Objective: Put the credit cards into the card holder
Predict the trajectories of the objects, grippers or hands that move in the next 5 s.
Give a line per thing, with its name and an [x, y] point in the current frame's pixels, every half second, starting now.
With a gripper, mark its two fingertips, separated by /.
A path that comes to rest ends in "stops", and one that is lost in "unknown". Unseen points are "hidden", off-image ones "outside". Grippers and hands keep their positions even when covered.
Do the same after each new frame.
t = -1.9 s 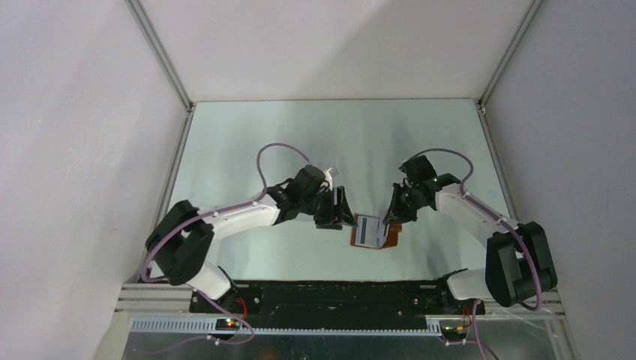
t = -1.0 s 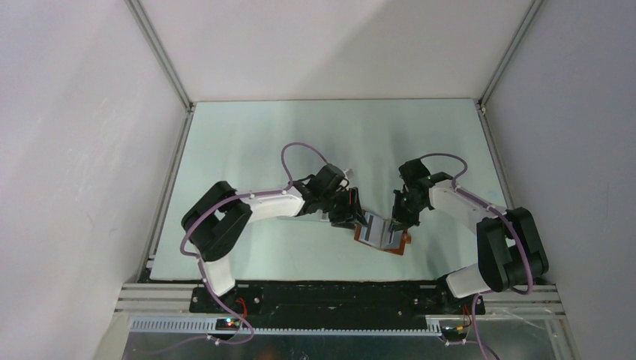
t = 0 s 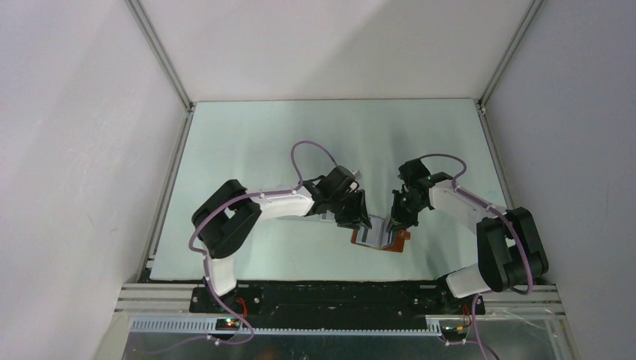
silver credit card with black stripe: [390, 234] [390, 234] [389, 234] [388, 234] [388, 234] [388, 234] [388, 234] [389, 232] [389, 229] [390, 225] [398, 217]
robot's left gripper: [361, 228]/[371, 227] [363, 231]/[370, 230] [371, 228]/[378, 227] [367, 225]/[376, 224] [358, 228]/[367, 227] [359, 229]/[366, 229] [361, 231]/[368, 230] [365, 232]/[373, 231] [368, 231]/[375, 231] [373, 228]/[380, 228] [381, 222]/[388, 221]
robot's right gripper: [389, 230]/[389, 230] [389, 230]/[389, 230] [387, 230]/[387, 230] [387, 230]/[387, 230] [387, 230]/[387, 230] [387, 230]/[387, 230] [387, 230]/[387, 230] [387, 231]/[387, 231] [388, 231]/[388, 231] [391, 219]/[391, 219] [399, 216]/[399, 216]

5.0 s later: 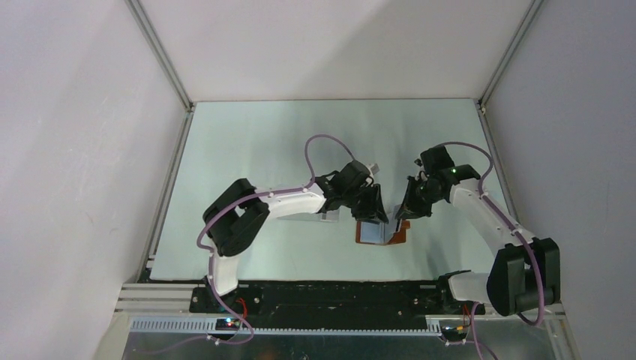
silver credit card with black stripe: [396, 219] [417, 201] [415, 202] [414, 203] [414, 206] [406, 210] [396, 217] [398, 227] [399, 231] [396, 230] [392, 228]
robot's left gripper: [381, 222]/[388, 222] [391, 227]/[399, 226] [395, 232]/[408, 230] [402, 229]/[413, 227] [404, 236]/[415, 233] [394, 236]/[406, 232] [381, 224]/[392, 220] [374, 227]/[381, 225] [363, 231]/[365, 230] [360, 233]/[360, 233] [356, 235]/[356, 235]
robot's right gripper: [398, 217]/[398, 217] [420, 200]/[420, 200] [417, 201]/[417, 201] [416, 200]/[416, 200] [415, 206]/[415, 206] [412, 208]/[412, 208] [392, 217]/[392, 217] [396, 230]/[396, 230] [397, 230]/[397, 230] [390, 228]/[390, 228] [385, 228]/[385, 228]

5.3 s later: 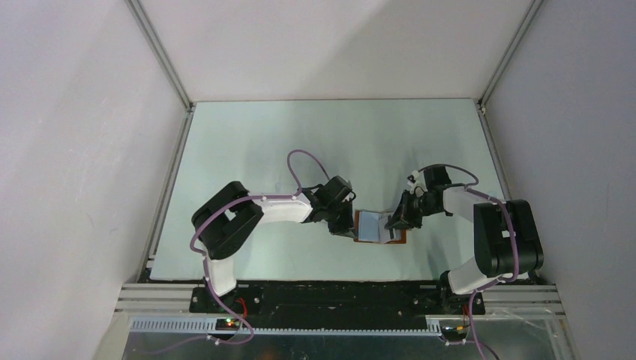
silver credit card with black stripe: [390, 228] [388, 229] [385, 231] [386, 229] [387, 226] [387, 226] [386, 225] [385, 217] [384, 212] [383, 216] [382, 221]
robot's right gripper: [387, 227]/[387, 227] [385, 228]/[385, 228] [382, 229]/[382, 229] [385, 222]/[385, 222] [381, 221]/[381, 221] [381, 222]/[381, 222] [383, 221]/[383, 221] [386, 214]/[386, 214] [383, 206]/[383, 206] [381, 213]/[381, 213] [380, 221]/[380, 221]

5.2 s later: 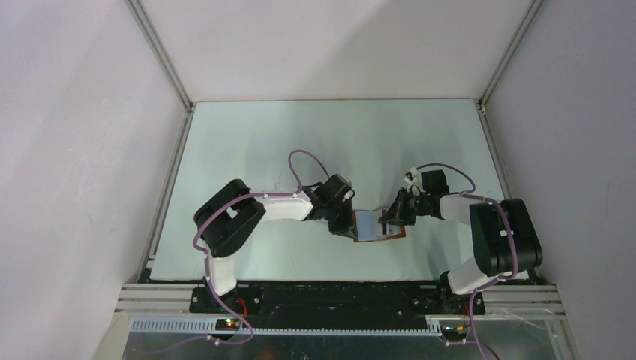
silver credit card with black stripe: [382, 223] [383, 224] [380, 225] [380, 226] [380, 227] [380, 228] [374, 227] [369, 225] [363, 228] stops
robot's left gripper: [357, 237]/[357, 237] [357, 237]/[357, 237] [357, 237]/[357, 237] [357, 237]/[357, 237] [358, 237]/[358, 237] [358, 237]/[358, 237] [357, 238]/[357, 238] [354, 238]/[354, 238] [351, 238]/[351, 238] [345, 231]/[356, 230] [349, 225]/[357, 225]
robot's right gripper: [380, 221]/[380, 221] [382, 224]/[382, 224] [376, 224]/[376, 224] [370, 224]/[380, 228] [368, 226]/[386, 229] [366, 227]/[383, 230] [360, 225]/[378, 230] [356, 220]/[373, 226] [353, 228]/[366, 231] [359, 221]/[374, 225] [370, 231]/[371, 231]

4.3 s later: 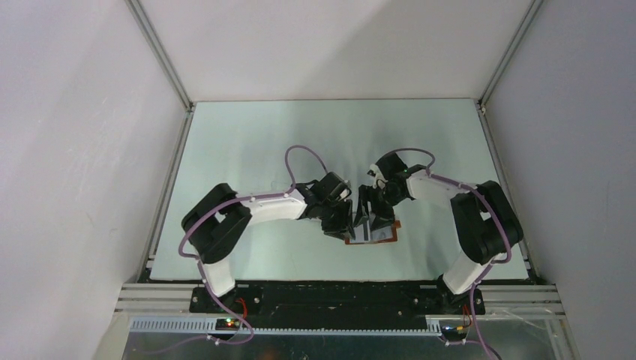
silver credit card with black stripe: [362, 229] [362, 228] [362, 228] [371, 228] [383, 229] stops
robot's left gripper: [345, 237]/[354, 237] [350, 222]/[357, 222] [351, 228]/[359, 227] [355, 228]/[361, 227] [367, 225]/[372, 224] [386, 231]/[393, 230] [381, 218]/[390, 216] [316, 194]/[324, 190] [305, 205]/[310, 204] [312, 210]/[317, 208] [314, 210]/[314, 209]
robot's right gripper: [355, 225]/[371, 229] [368, 227]/[370, 227] [371, 232]/[371, 232] [369, 232]/[370, 232] [378, 202]/[384, 205] [388, 198]/[394, 202] [388, 199]/[396, 204] [348, 202]/[358, 206] [328, 208]/[336, 211] [329, 209]/[330, 209] [329, 209]/[330, 209]

